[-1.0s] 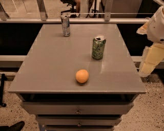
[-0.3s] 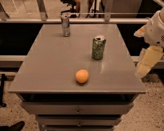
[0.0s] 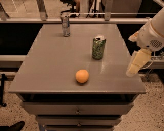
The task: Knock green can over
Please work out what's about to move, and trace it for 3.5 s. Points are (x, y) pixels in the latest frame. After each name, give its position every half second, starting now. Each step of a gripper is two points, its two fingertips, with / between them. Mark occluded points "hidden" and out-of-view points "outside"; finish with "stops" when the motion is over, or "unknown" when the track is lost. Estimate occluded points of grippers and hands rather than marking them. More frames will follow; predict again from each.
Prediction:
green soda can: (99, 48) (99, 48) (99, 48) (96, 47) (94, 47) (88, 48) (73, 52) (71, 51)
robot gripper: (129, 74)/(129, 39) (112, 68)/(118, 41) (100, 64)/(110, 42) (92, 59)/(104, 39) (84, 54)/(97, 37) (77, 50)/(92, 35) (71, 49)/(87, 35) (80, 51)/(94, 34)

